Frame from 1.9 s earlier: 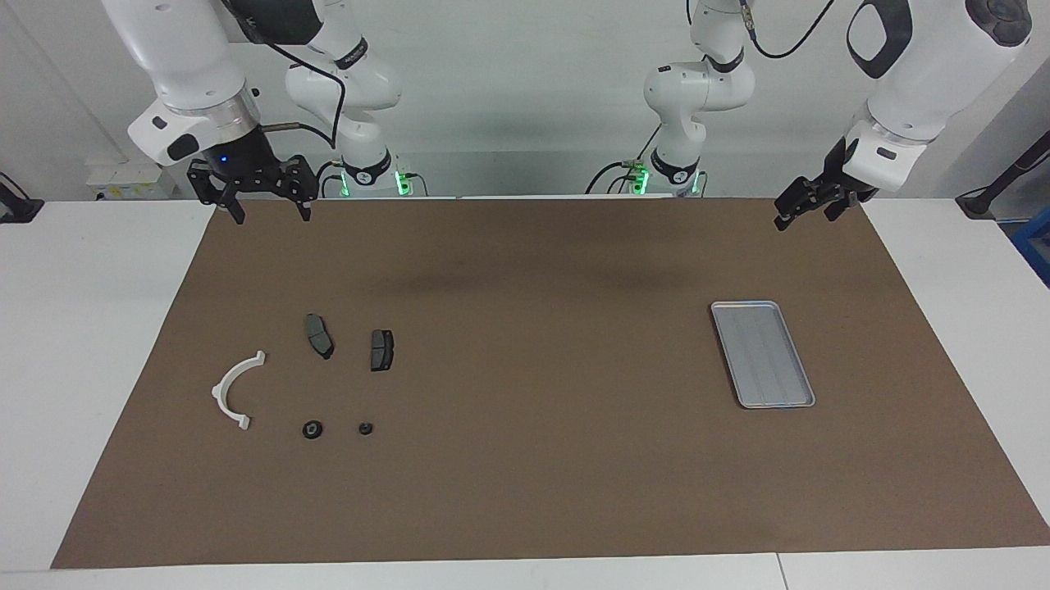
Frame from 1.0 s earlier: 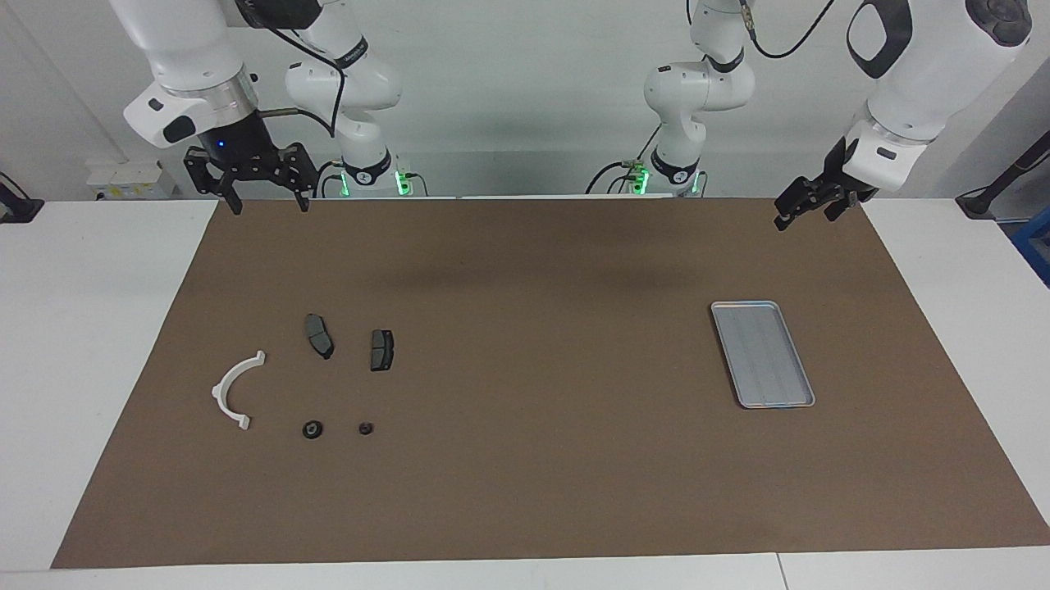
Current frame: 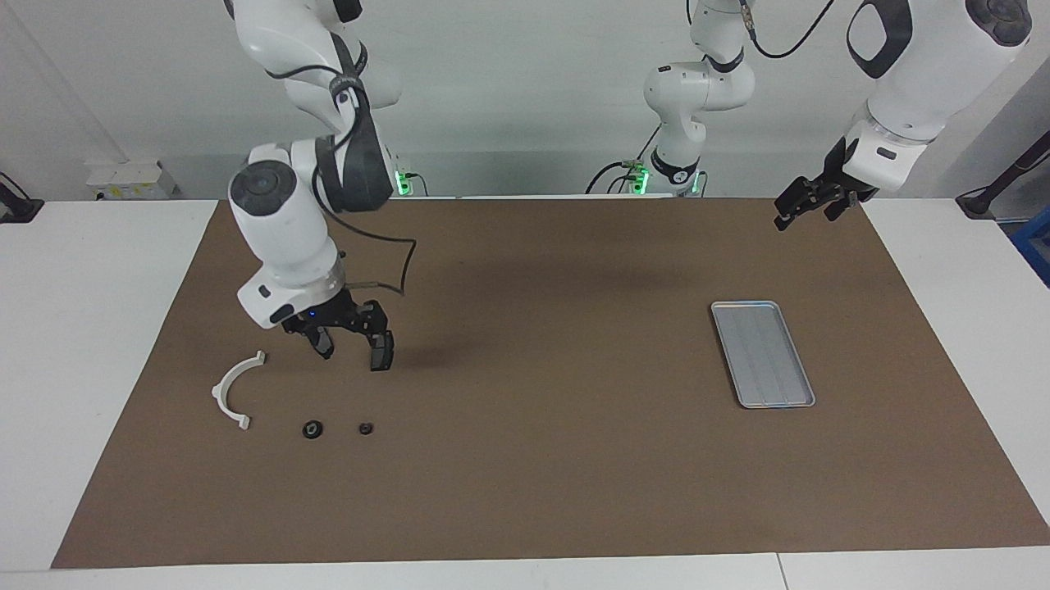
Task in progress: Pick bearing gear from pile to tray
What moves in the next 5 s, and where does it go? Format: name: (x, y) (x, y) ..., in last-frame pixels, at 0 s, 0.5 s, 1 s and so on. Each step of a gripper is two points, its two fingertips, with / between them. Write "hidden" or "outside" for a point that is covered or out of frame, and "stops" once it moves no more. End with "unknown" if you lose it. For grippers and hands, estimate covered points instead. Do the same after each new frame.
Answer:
small black bearing gear: (366, 428) (366, 428) (366, 428) (366, 428) (366, 428) (366, 428) (366, 428) (366, 427) (364, 388) (432, 264) (553, 261)
robot's right gripper: (318, 341)/(371, 342) (343, 399)/(391, 404) (343, 425)/(390, 432) (338, 426)/(386, 434) (334, 425)/(380, 433) (347, 425)/(383, 432) (357, 427)/(377, 431) (362, 428)/(374, 430) (342, 388)/(355, 390) (422, 259)/(436, 262) (554, 259)/(566, 264)

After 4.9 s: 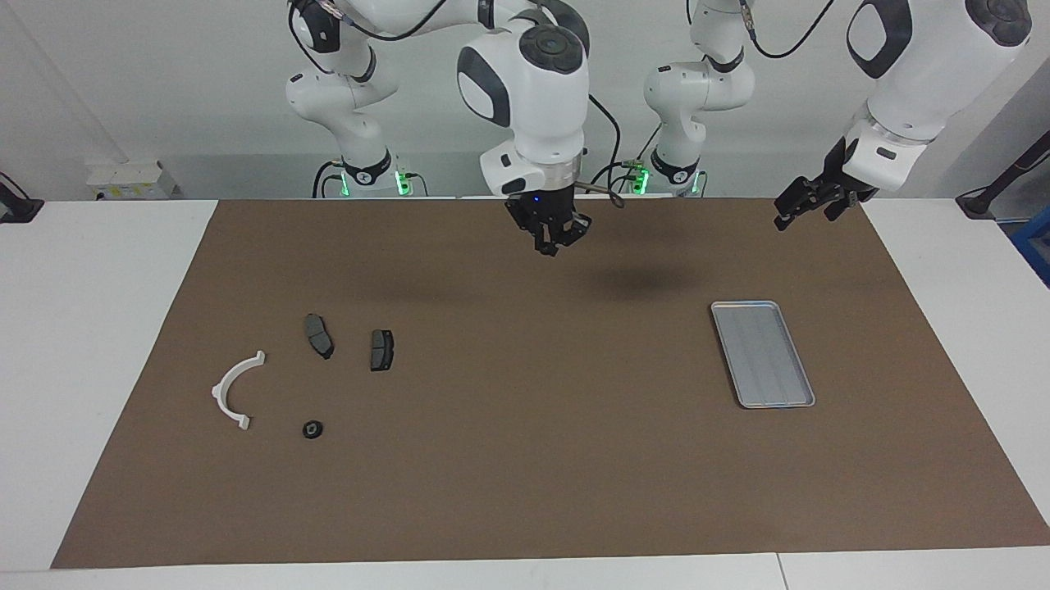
small black bearing gear: (546, 251) (578, 303) (575, 329) (569, 330) stops
robot's left gripper: (784, 225)/(830, 216) (784, 225)/(830, 216) (784, 225)/(830, 216) (784, 225)/(829, 216) (785, 226)/(830, 215) (718, 268)/(759, 251) (577, 329)/(615, 310) (555, 341)/(584, 325) (557, 342)/(582, 328) (555, 339)/(574, 329) (553, 334)/(565, 328)
robot's right gripper: (540, 248)/(552, 253) (572, 302)/(582, 307) (571, 329)/(580, 335) (564, 332)/(573, 337) (521, 312)/(557, 337) (352, 327)/(407, 338) (288, 379)/(338, 389) (287, 407)/(334, 417) (283, 422)/(330, 432) stops

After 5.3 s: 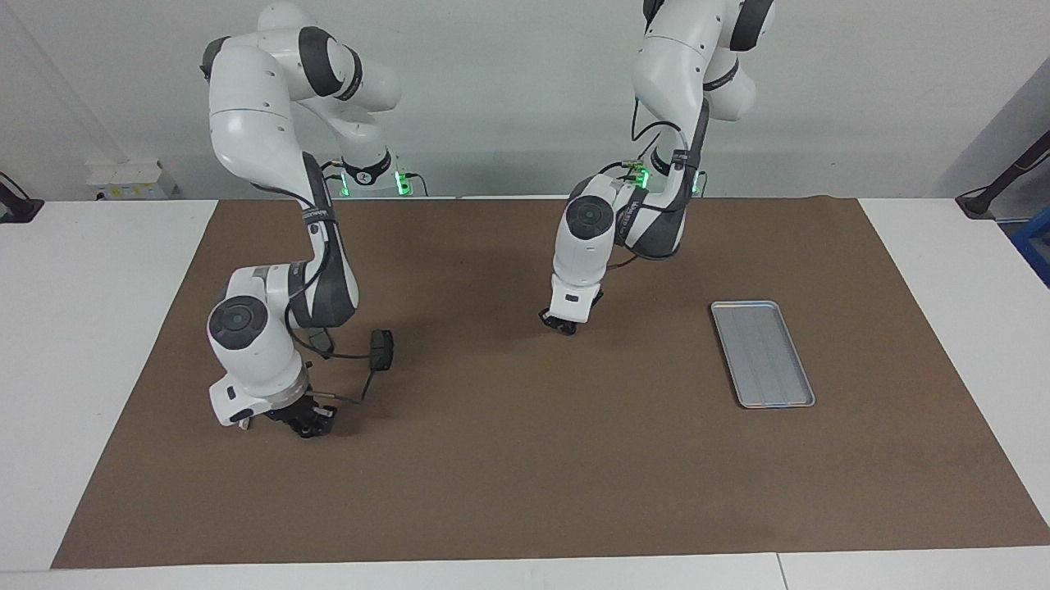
small black bearing gear: (564, 331) (700, 312) (747, 316) stops
large black bearing gear: (308, 429) (307, 426) (322, 359) (489, 271) (567, 298) (575, 338) stops
robot's left gripper: (563, 330)/(571, 326) (692, 309)/(701, 307) (745, 315)/(755, 314) (744, 316)/(753, 316) (744, 319)/(753, 318) (733, 318)/(766, 315) (726, 324)/(763, 314) (678, 326)/(712, 310) (591, 334)/(624, 313) (556, 348)/(586, 328) (558, 347)/(581, 331)
robot's right gripper: (298, 428)/(318, 432) (297, 425)/(315, 429) (307, 358)/(328, 361) (485, 266)/(504, 272) (559, 300)/(574, 307) (567, 338)/(581, 346) (561, 338)/(582, 349) (526, 344)/(563, 367) (479, 359)/(520, 379) (400, 375)/(448, 383) (315, 335)/(370, 333)

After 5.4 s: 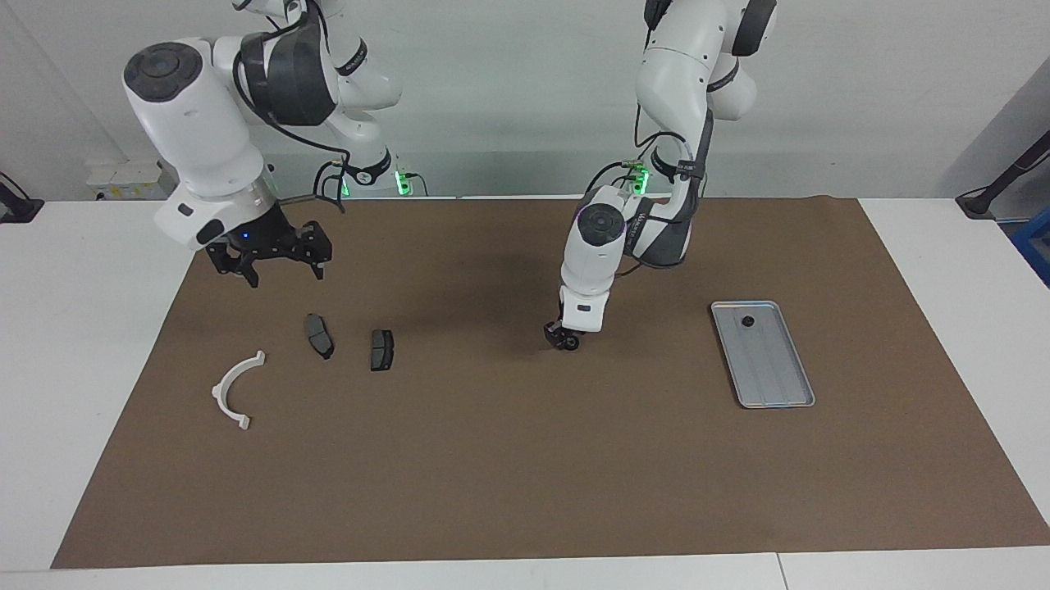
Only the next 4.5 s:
large black bearing gear: (571, 343) (588, 340) (697, 337) (767, 348) (762, 356) stops
robot's left gripper: (558, 348)/(580, 334) (572, 346)/(584, 338) (694, 338)/(707, 331) (758, 351)/(771, 346) (756, 357)/(769, 353) (751, 357)/(768, 352) (771, 317)/(810, 304) (772, 255)/(814, 244) (772, 254)/(814, 243) (777, 245)/(822, 236)
robot's right gripper: (257, 281)/(317, 274) (238, 207)/(300, 202) stops

